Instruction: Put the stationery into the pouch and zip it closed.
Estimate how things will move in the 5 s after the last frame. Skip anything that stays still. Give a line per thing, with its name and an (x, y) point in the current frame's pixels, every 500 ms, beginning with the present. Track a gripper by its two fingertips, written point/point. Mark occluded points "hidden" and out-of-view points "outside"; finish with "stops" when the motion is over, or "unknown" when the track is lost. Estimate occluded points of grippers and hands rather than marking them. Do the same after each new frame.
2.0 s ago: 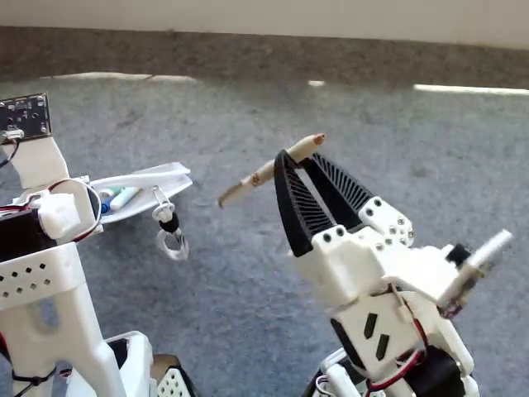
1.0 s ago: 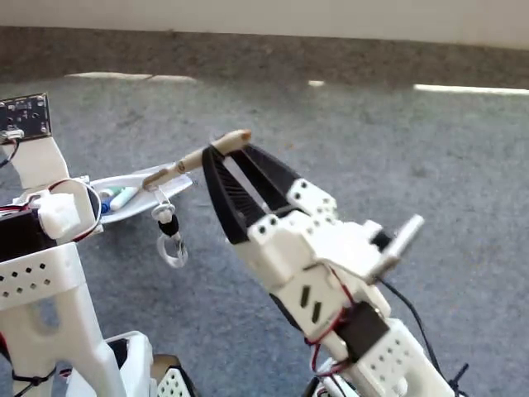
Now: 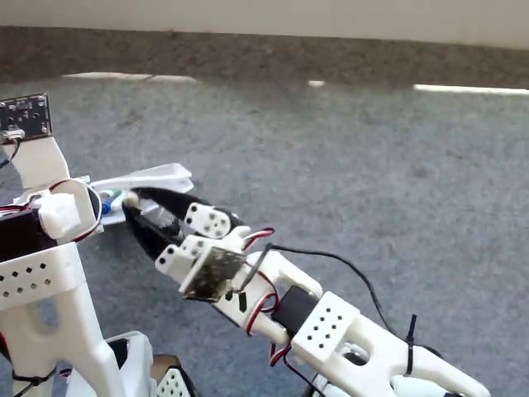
translucent white zipper pouch: (128, 194) (128, 194) (130, 194) (130, 194) (130, 194) (130, 194) (130, 194) (130, 194) (131, 195) (135, 197) (147, 195)
left gripper: (81, 201)/(86, 206) (82, 201)/(87, 206) (84, 202)/(89, 207) (84, 202)/(89, 207) (84, 202)/(89, 207) (84, 202)/(89, 207) (84, 202)/(89, 207) (84, 202)/(89, 207) (85, 202)/(90, 207) (89, 199)/(94, 204) (115, 193)/(121, 196)
right gripper: (125, 205)/(133, 189) (129, 225)/(141, 195) (136, 256)/(155, 215) (146, 254)/(166, 216) (155, 251)/(177, 218) (160, 243)/(184, 215) (158, 233)/(183, 208) (153, 230)/(175, 210) (157, 234)/(169, 222) (182, 249)/(192, 236) (196, 284)/(205, 272)

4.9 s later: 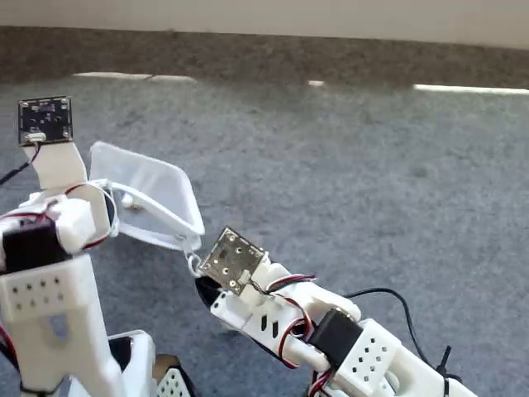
beige pen: (129, 200) (175, 198) (204, 193) (228, 195) (240, 197) (239, 195) (236, 195) (236, 195) (236, 194) stops
translucent white zipper pouch: (141, 197) (174, 186) (206, 189) (236, 202) (254, 202) (260, 195) (261, 189) (261, 189) (262, 189) (261, 188) (255, 181)
left gripper: (101, 194)/(106, 198) (172, 189)/(179, 191) (217, 196)/(224, 198) (230, 202)/(235, 205) (204, 202)/(226, 219) (182, 208)/(220, 234) (172, 215)/(217, 245) (199, 206)/(246, 238) (220, 200)/(250, 232) (229, 206)/(245, 227) (231, 209)/(240, 217)
right gripper: (196, 281)/(205, 270) (198, 296)/(207, 280) (198, 299)/(207, 281) (208, 283)/(219, 265) (230, 256)/(242, 241) (243, 240)/(256, 225) (249, 229)/(264, 215) stops

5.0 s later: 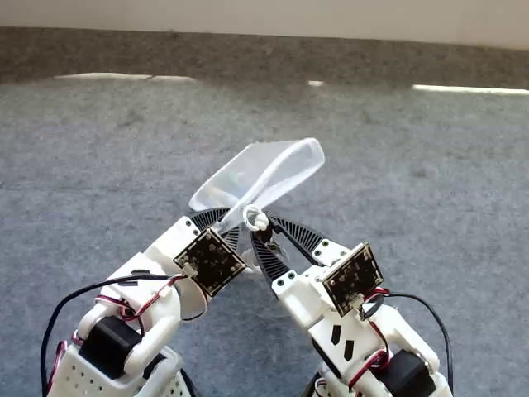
left gripper: (231, 209)/(240, 217) (234, 211)/(243, 218) (232, 211)/(242, 218) (230, 211)/(240, 218) (229, 211)/(240, 218) (229, 211)/(240, 218) (229, 211)/(240, 218) (231, 209)/(241, 216) (234, 207)/(242, 215) (231, 207)/(240, 216) (229, 202)/(252, 217)
right gripper: (252, 231)/(267, 216) (266, 210)/(282, 197) (269, 217)/(291, 199) (271, 223)/(300, 200) (265, 227)/(292, 205) (253, 229)/(271, 212) (246, 227)/(257, 214) (261, 212)/(273, 199) (274, 198)/(289, 183) (279, 190)/(291, 178) (272, 198)/(282, 189)

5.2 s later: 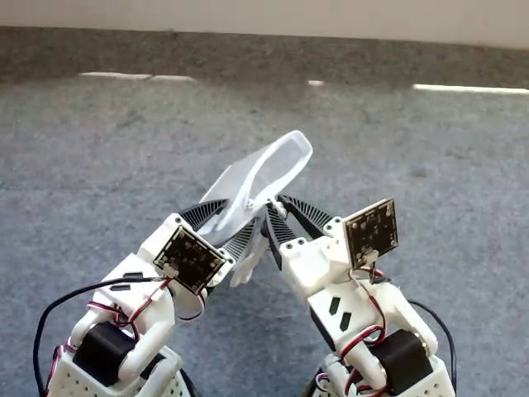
beige pen: (236, 196) (232, 194) (232, 192) (234, 192) (234, 192) (234, 191) (234, 188) (234, 185) (232, 190) (230, 198) (228, 201)
translucent white zipper pouch: (250, 187) (247, 182) (247, 179) (249, 176) (250, 175) (250, 174) (249, 171) (247, 168) (247, 175) (247, 184) (246, 186)
left gripper: (229, 199)/(258, 217) (231, 199)/(244, 208) (231, 198)/(242, 208) (231, 198)/(241, 208) (231, 198)/(241, 207) (230, 198)/(240, 207) (228, 197)/(238, 205) (226, 195)/(236, 204) (225, 199)/(240, 211) (224, 205)/(246, 221) (223, 208)/(242, 222)
right gripper: (268, 203)/(278, 195) (262, 206)/(273, 198) (267, 190)/(279, 180) (275, 181)/(288, 172) (276, 176)/(290, 167) (277, 172)/(291, 162) (278, 166)/(293, 154) (279, 160)/(295, 146) (274, 185)/(288, 172) (267, 218)/(279, 208) (262, 235)/(281, 222)

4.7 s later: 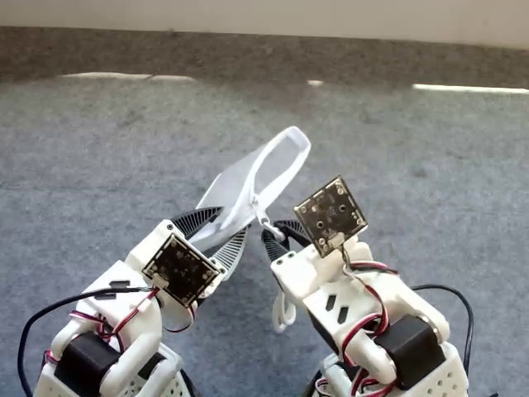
beige pen: (229, 201) (228, 200) (224, 197) (223, 197) (223, 197) (223, 197) (221, 198) (217, 200) stops
translucent white zipper pouch: (247, 188) (245, 185) (238, 180) (236, 179) (236, 179) (236, 179) (233, 180) (229, 184) stops
left gripper: (223, 208)/(249, 225) (222, 208)/(238, 219) (216, 202)/(229, 212) (213, 201)/(226, 210) (212, 200)/(226, 209) (212, 200)/(225, 208) (208, 203)/(221, 211) (203, 210)/(217, 218) stops
right gripper: (264, 231)/(275, 222) (260, 238)/(284, 222) (243, 234)/(277, 210) (235, 217)/(264, 196) (233, 200)/(253, 185) (238, 186)/(251, 179) (251, 161)/(259, 158) (269, 159)/(279, 154) (259, 196)/(280, 181) (247, 222)/(276, 200) (233, 206)/(253, 188)

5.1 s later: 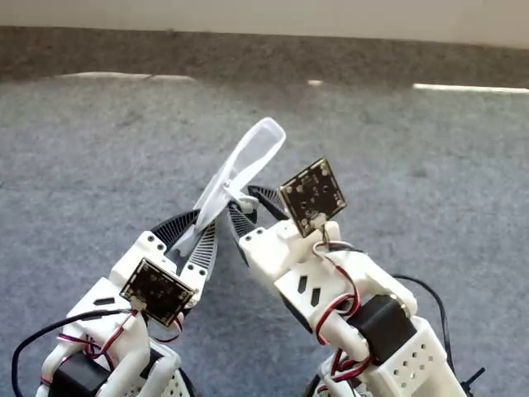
beige pen: (217, 200) (217, 199) (218, 194) (220, 189) (233, 178) (260, 176) (278, 204) (297, 231) (301, 237) stops
translucent white zipper pouch: (229, 184) (229, 184) (226, 181) (226, 176) (241, 166) (272, 166) (294, 193) (317, 220) (322, 226) stops
left gripper: (202, 209)/(216, 217) (204, 210)/(218, 218) (204, 208)/(217, 215) (203, 205)/(217, 213) (202, 207)/(212, 212) (200, 213)/(206, 214) (201, 213)/(207, 215) (201, 213)/(207, 215) (179, 206)/(184, 208) (151, 197)/(155, 198) (145, 204)/(149, 205)
right gripper: (230, 203)/(248, 186) (248, 182)/(257, 174) (258, 159)/(268, 150) (272, 124)/(283, 118) (298, 112)/(310, 106) (341, 114)/(354, 110) (355, 120)/(377, 122) (370, 125)/(399, 135) (371, 146)/(390, 152) (368, 171)/(374, 170) (354, 200)/(359, 198)

